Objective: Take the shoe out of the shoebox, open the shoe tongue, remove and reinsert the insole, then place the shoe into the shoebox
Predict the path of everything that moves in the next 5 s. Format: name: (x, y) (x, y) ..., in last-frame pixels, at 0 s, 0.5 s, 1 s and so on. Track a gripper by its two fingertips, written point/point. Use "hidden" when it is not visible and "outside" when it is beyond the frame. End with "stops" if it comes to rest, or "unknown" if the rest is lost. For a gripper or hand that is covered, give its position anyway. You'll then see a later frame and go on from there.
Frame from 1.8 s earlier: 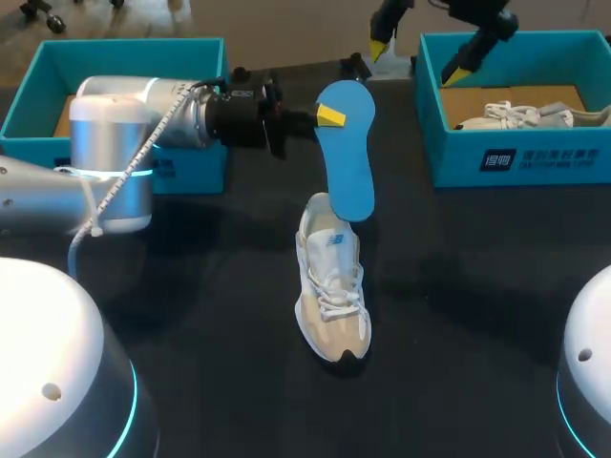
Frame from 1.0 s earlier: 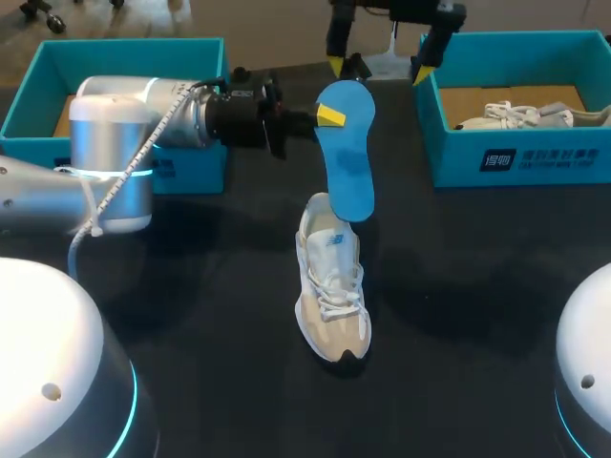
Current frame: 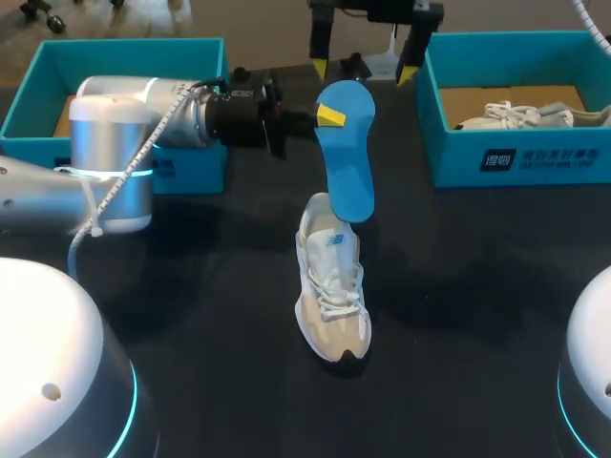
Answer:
robot's right gripper: (326, 77)/(394, 82) (336, 82)/(405, 82) (315, 87)/(382, 85) (324, 91)/(390, 92) (358, 87)/(422, 94) (384, 83)/(443, 96) (408, 87)/(455, 106) (418, 94)/(450, 121) (427, 109)/(442, 142) (424, 121)/(430, 156) (426, 122)/(428, 160)

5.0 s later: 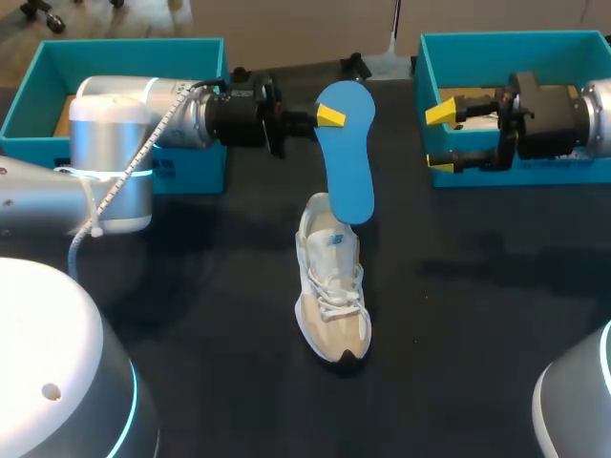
blue and black insole: (347, 148) (345, 150) (344, 125) (336, 102) (330, 98) (326, 98) (324, 100) (322, 100) (324, 103) stops
robot's left gripper: (344, 124)/(344, 121) (343, 128)/(342, 125) (341, 114)/(341, 114) (335, 106)/(335, 107) (326, 100)/(325, 103) (323, 106)/(322, 110) (321, 99)/(321, 102) stops
robot's right gripper: (426, 122)/(428, 160) (427, 122)/(428, 160) (427, 121)/(427, 160) (427, 121)/(427, 160) (427, 121)/(427, 159) (426, 121)/(427, 160) (427, 121)/(427, 159) (427, 121)/(427, 159) (427, 121)/(427, 159) (424, 118)/(426, 159) (402, 116)/(408, 158)

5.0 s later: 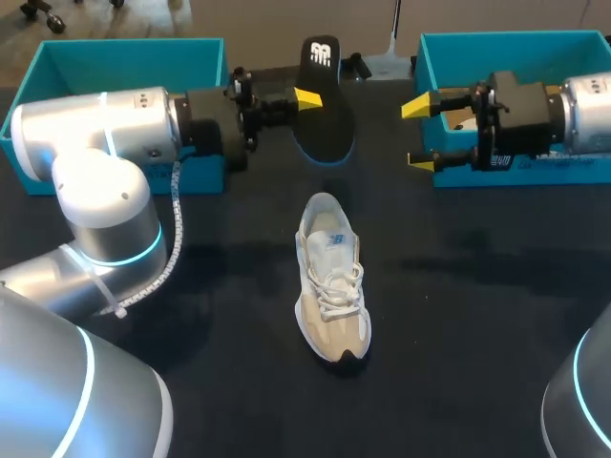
blue and black insole: (324, 105) (330, 110) (338, 117) (348, 119) (353, 117) (354, 118) (355, 121) (364, 122) (363, 102) (357, 90) (350, 86)
robot's left gripper: (320, 102)/(320, 105) (326, 109)/(326, 111) (336, 116)/(336, 119) (346, 118)/(346, 120) (354, 115)/(353, 117) (353, 116)/(353, 119) (345, 104)/(342, 130) (320, 87)/(316, 130) (291, 84)/(289, 136) (273, 102)/(272, 157) (275, 109)/(269, 161)
robot's right gripper: (402, 116)/(408, 158) (385, 117)/(391, 154) (377, 126)/(381, 149) (368, 129)/(370, 148) (355, 132)/(357, 147) (350, 135)/(351, 138) (349, 136)/(349, 137) (360, 134)/(361, 136) (362, 122)/(363, 124) (344, 108)/(344, 109) (340, 109)/(340, 110)

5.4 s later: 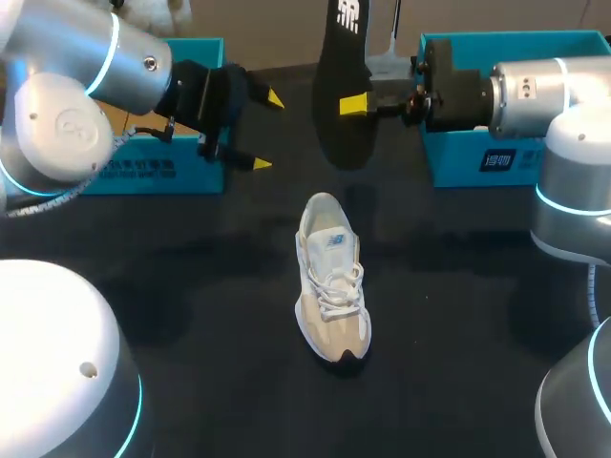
blue and black insole: (345, 82) (344, 86) (331, 87) (332, 90) (338, 105) (339, 117) (339, 125) (341, 134) (342, 143) (343, 150) (342, 150)
robot's left gripper: (278, 112)/(268, 162) (276, 130)/(267, 178) (264, 155)/(256, 200) (268, 175)/(261, 219) (272, 188)/(267, 230) (275, 194)/(271, 236) (282, 201)/(278, 243) (289, 212)/(283, 252) (290, 218)/(286, 258) stops
robot's right gripper: (340, 109)/(340, 110) (340, 117)/(340, 117) (327, 120)/(327, 120) (328, 120)/(328, 120) (336, 141)/(335, 141) (335, 158)/(335, 157) (335, 159)/(335, 159) (343, 168)/(343, 168) (341, 180)/(341, 179) stops

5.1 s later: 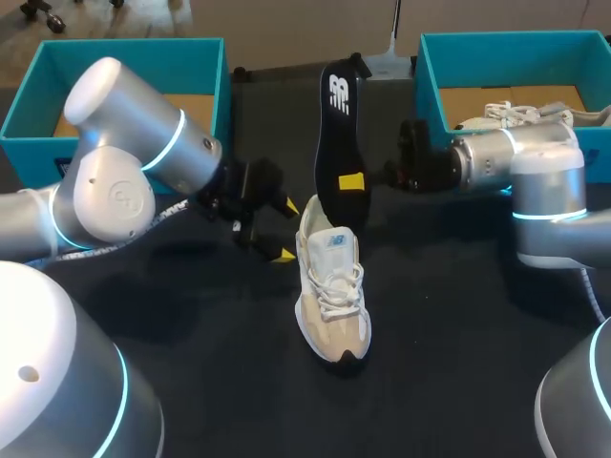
blue and black insole: (342, 150) (340, 148) (330, 141) (322, 146) (316, 152) (314, 161) (316, 169) (316, 180) (319, 192) (317, 203) (318, 208)
robot's left gripper: (293, 218)/(291, 257) (295, 215)/(292, 254) (292, 215)/(289, 254) (288, 214)/(285, 253) (284, 215)/(282, 254) (284, 217)/(281, 256) (285, 219)/(282, 258) stops
robot's right gripper: (339, 184)/(339, 183) (338, 181)/(337, 181) (329, 175)/(328, 174) (319, 179)/(319, 178) (313, 186)/(313, 186) (313, 194)/(312, 193) (316, 201)/(316, 201) (315, 213)/(315, 213) (319, 224)/(319, 224) (318, 237)/(318, 237) (318, 239)/(318, 239)

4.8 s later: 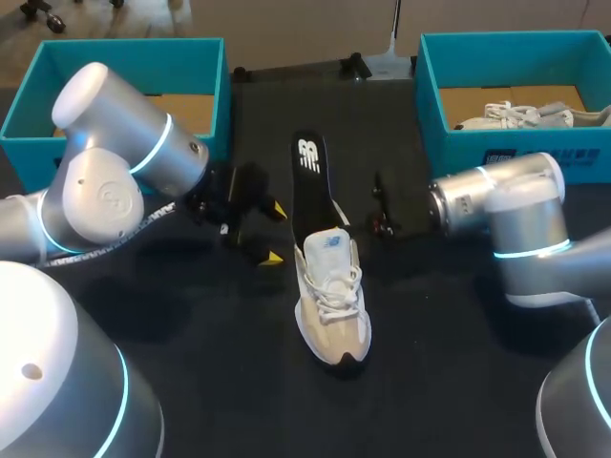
blue and black insole: (316, 210) (319, 204) (320, 202) (321, 201) (322, 207) (324, 222) (324, 220) (324, 218) (325, 217) (325, 221) (327, 227)
robot's right gripper: (318, 241)/(318, 241) (318, 237)/(318, 235) (316, 233)/(316, 229) (316, 218)/(316, 214) (319, 221)/(319, 221) (319, 241)/(319, 240) (320, 238)/(320, 238) (319, 229)/(319, 227) (315, 221)/(315, 218) (316, 222)/(316, 222) (318, 237)/(318, 237)

